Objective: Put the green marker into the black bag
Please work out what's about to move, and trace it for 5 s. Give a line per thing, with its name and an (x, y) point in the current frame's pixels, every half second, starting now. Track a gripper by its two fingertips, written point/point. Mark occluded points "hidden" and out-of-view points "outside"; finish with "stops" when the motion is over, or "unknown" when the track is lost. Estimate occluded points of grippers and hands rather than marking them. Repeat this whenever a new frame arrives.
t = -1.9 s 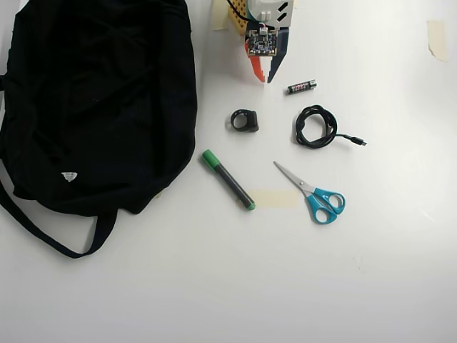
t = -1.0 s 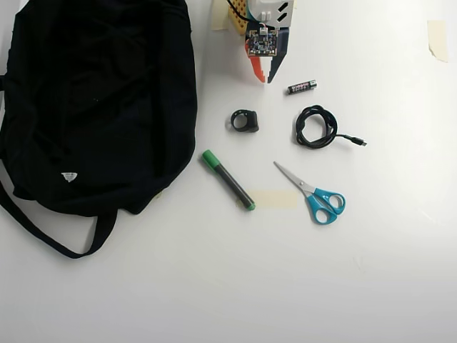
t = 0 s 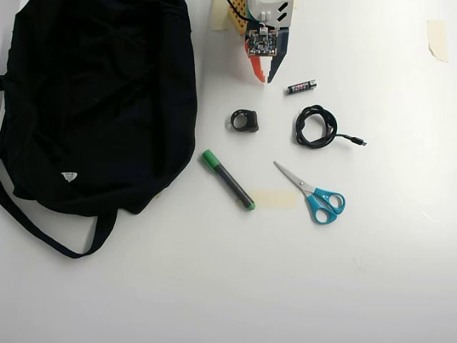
gripper: (268, 83)/(268, 83) (268, 86)/(268, 86) (275, 102)/(274, 102) (287, 103)/(287, 103) (302, 129)/(302, 129) (302, 167)/(300, 167) (302, 199)/(297, 199) (297, 208)/(292, 208) (296, 208)/(291, 208) (282, 200)/(278, 201) (276, 175)/(272, 176)

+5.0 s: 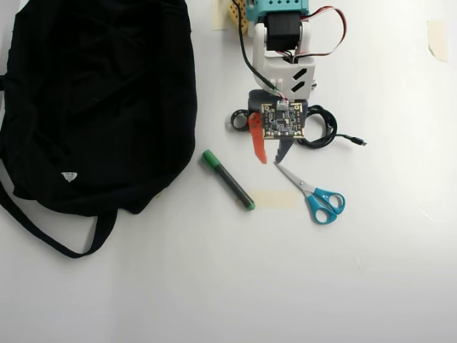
gripper: (276, 175)/(272, 176) (273, 153)/(270, 155) (273, 151)/(270, 152) (273, 151)/(270, 152) (267, 151)/(264, 153) (268, 151)/(265, 153) (268, 152)/(265, 154) (267, 158)/(263, 160) (253, 156)/(253, 156) (242, 154)/(242, 154) (232, 161)/(232, 161)

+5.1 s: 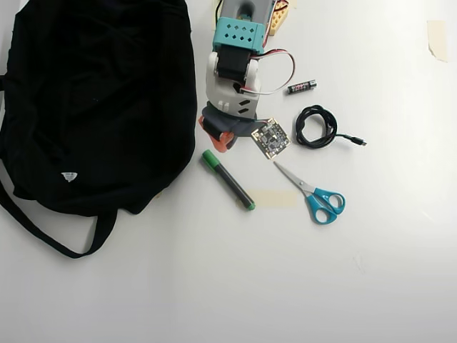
gripper: (228, 162)/(227, 162) (220, 172)/(215, 177) (223, 169)/(212, 179) (237, 170)/(226, 181) (239, 181)/(229, 192) (238, 181)/(228, 192) (233, 181)/(222, 192) (233, 179)/(223, 190) (233, 179)/(230, 182) (233, 179)/(230, 182) (236, 176)/(233, 179)

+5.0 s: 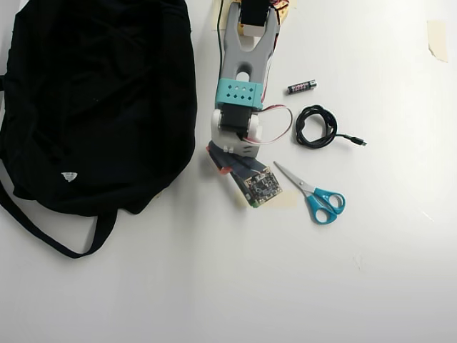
green marker: (233, 176) (237, 175) (245, 173) (254, 165) (263, 153) (254, 137) (232, 118) (193, 104) (147, 81) (100, 31) (98, 53)
gripper: (236, 176)/(233, 179) (239, 177)/(235, 180) (250, 175)/(246, 178) (259, 170)/(255, 173) (269, 162)/(265, 165) (270, 135)/(266, 138) (240, 126)/(235, 128) (200, 116)/(195, 117) (159, 96)/(154, 95) (83, 32)/(79, 28) (88, 49)/(69, 29)

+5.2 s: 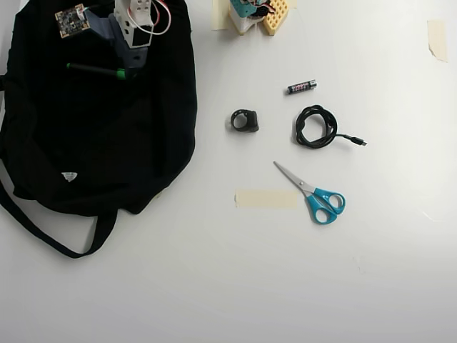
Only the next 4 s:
gripper: (110, 78)/(94, 66) (208, 111)/(208, 111) (251, 84)/(251, 84) (265, 78)/(265, 78) (274, 84)/(274, 85) stops

